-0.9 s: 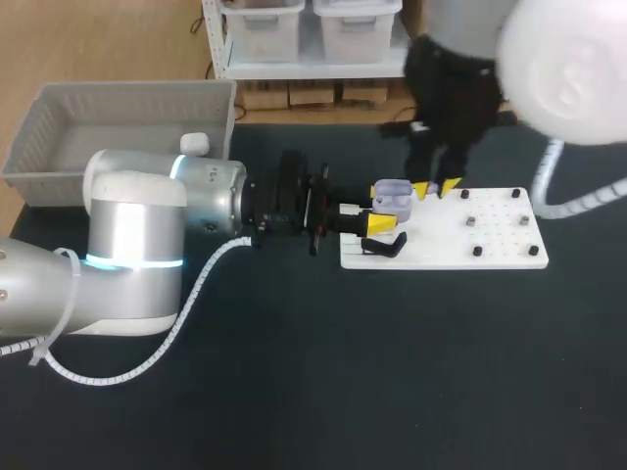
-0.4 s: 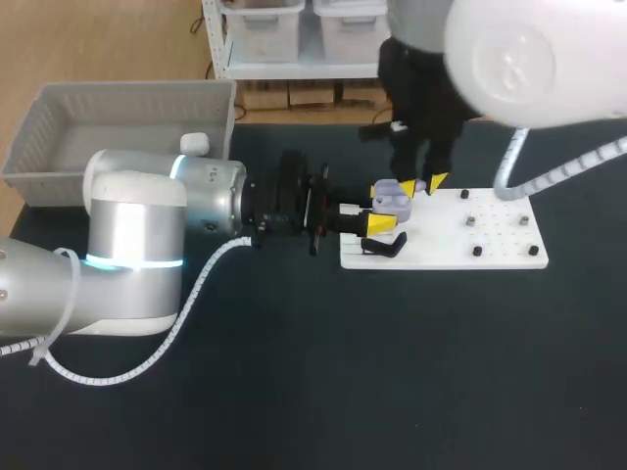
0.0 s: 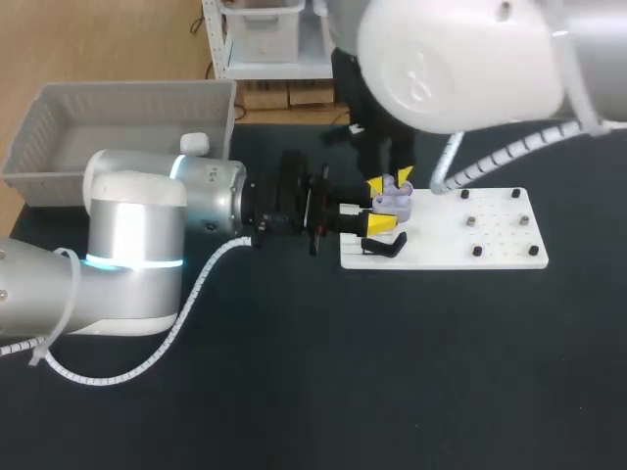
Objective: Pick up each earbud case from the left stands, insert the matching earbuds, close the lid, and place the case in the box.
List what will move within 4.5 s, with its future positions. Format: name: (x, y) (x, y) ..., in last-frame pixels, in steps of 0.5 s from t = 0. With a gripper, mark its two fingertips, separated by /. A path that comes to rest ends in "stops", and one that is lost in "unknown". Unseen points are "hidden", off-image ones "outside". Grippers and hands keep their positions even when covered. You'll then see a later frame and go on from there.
purple earbud: (389, 182) (389, 185) (389, 190) (389, 193) (388, 195) (387, 198) (386, 201) (386, 201) (386, 201) hidden
robot's right gripper: (383, 188)/(396, 184) (382, 191)/(395, 188) (383, 195)/(395, 192) (383, 197)/(395, 193) (381, 199)/(393, 195) (378, 200)/(394, 195) (371, 167)/(434, 158) (408, 163)/(473, 170) (402, 184)/(466, 188) (400, 165)/(465, 168)

